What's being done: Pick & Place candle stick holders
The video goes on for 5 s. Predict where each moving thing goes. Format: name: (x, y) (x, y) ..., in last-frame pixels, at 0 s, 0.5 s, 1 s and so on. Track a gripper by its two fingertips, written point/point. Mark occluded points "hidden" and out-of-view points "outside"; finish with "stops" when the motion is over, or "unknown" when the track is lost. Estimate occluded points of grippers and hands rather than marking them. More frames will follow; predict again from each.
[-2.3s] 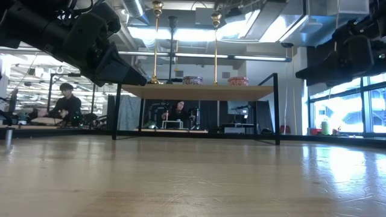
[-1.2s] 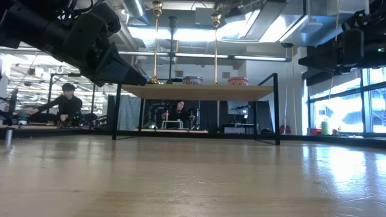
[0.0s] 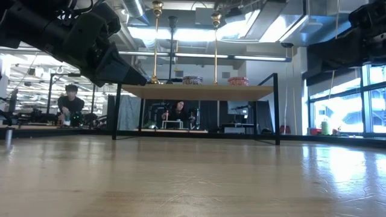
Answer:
robot's left gripper: (145, 82)/(145, 82) (145, 82)/(145, 82) (145, 82)/(145, 82) (146, 81)/(146, 81) (131, 99)/(131, 99) (99, 108)/(99, 108) (96, 91)/(96, 91) (95, 82)/(95, 82) (90, 66)/(90, 66) (97, 62)/(97, 62) (104, 68)/(104, 68)
robot's right gripper: (308, 48)/(308, 48) (300, 55)/(300, 55) (297, 60)/(297, 60) stops

